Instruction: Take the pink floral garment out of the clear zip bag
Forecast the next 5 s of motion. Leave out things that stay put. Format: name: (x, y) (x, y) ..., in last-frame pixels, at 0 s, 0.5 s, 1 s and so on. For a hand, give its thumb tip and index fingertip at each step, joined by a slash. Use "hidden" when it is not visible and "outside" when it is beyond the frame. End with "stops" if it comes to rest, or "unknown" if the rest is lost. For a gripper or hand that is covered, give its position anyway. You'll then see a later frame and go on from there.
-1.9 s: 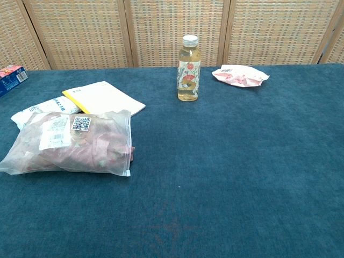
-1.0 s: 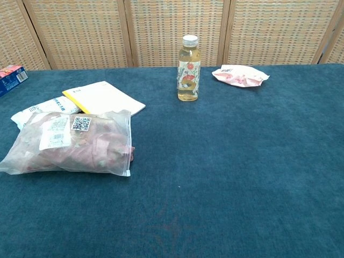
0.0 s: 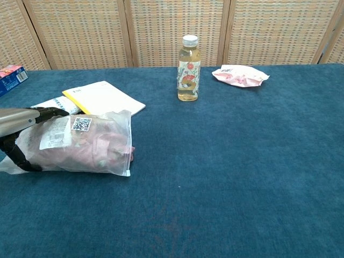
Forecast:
clear zip bag: (73, 144) (74, 144) (101, 96) (170, 66) (205, 56) (218, 59) (225, 59) (236, 52) (226, 55) (217, 60) (203, 89)
pink floral garment: (77, 144) (77, 143) (104, 98) (173, 69) (208, 60) (219, 62) (226, 62) (236, 56) (226, 62) (219, 67) (206, 98)
left robot hand: (41, 169)/(69, 114) (56, 160)/(63, 124) (85, 126)/(86, 84) (143, 107)/(140, 62) (173, 98)/(168, 54) (183, 100)/(180, 57) (188, 99)/(184, 55) (195, 93)/(191, 48) (182, 94)/(183, 51) (173, 96)/(176, 54) (151, 113)/(159, 66)
right robot hand: outside outside outside outside (320, 21)/(336, 0) (285, 34)/(277, 9) (271, 49)/(255, 19) (271, 51)/(257, 21) (257, 62)/(248, 43) (252, 65)/(244, 51) (248, 95)/(239, 83)

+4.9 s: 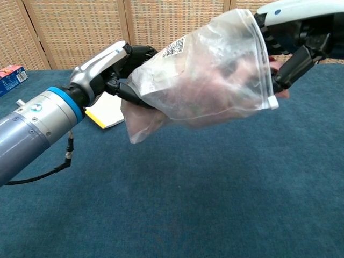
clear zip bag: (202, 80) (209, 125) (214, 157) (213, 159) (213, 159) (215, 156) (216, 155) (216, 154) (211, 152) (141, 108) (54, 90)
pink floral garment: (204, 89) (211, 131) (216, 160) (216, 162) (216, 162) (218, 160) (218, 158) (218, 157) (215, 154) (223, 115) (240, 135)
left robot hand: (156, 108)/(164, 64) (131, 132)/(142, 74) (112, 150)/(131, 90) (115, 151)/(143, 115) (143, 143)/(156, 128) (150, 143)/(157, 134) (150, 141)/(154, 136) (149, 142)/(152, 137) (144, 137)/(146, 132) (76, 82)/(78, 78) outside
right robot hand: (246, 86)/(238, 74) (255, 130)/(246, 117) (260, 161)/(252, 148) (260, 164)/(253, 151) (261, 164)/(254, 150) (263, 161)/(257, 148) (264, 159)/(258, 146) (265, 152)/(260, 141) (270, 142)/(264, 134) (307, 109)/(302, 103) (334, 99)/(329, 94)

